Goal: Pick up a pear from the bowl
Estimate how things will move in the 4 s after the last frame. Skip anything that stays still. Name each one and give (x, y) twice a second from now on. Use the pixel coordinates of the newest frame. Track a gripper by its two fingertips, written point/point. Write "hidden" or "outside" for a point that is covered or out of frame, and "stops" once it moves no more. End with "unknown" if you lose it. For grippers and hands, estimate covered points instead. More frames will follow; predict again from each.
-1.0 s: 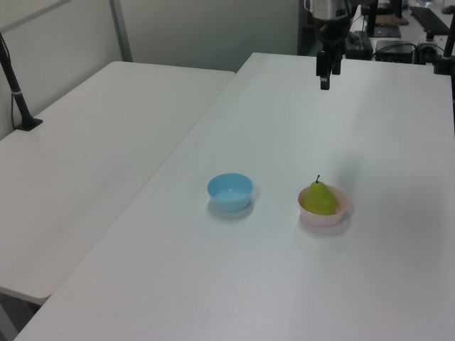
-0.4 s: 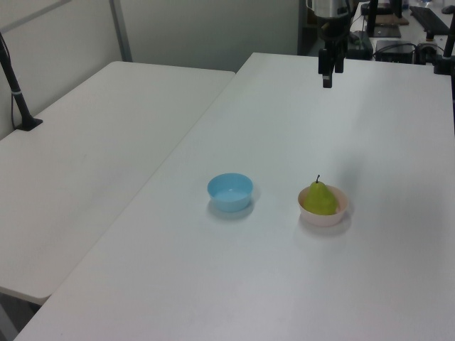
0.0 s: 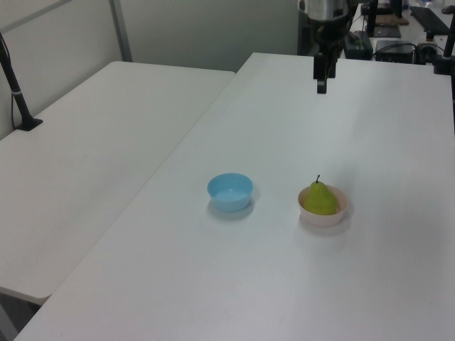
green pear: (320, 200) (320, 200) (320, 200) (320, 201) (317, 190) (312, 155) (314, 129) (317, 142) (316, 151)
gripper: (332, 78)/(323, 92) (321, 116)/(319, 133) (324, 169)/(327, 191) (320, 193)/(324, 216) (317, 193)/(321, 210) (310, 148)/(311, 163) (317, 116)/(315, 128) (319, 147)/(317, 159) (313, 129)/(310, 146)

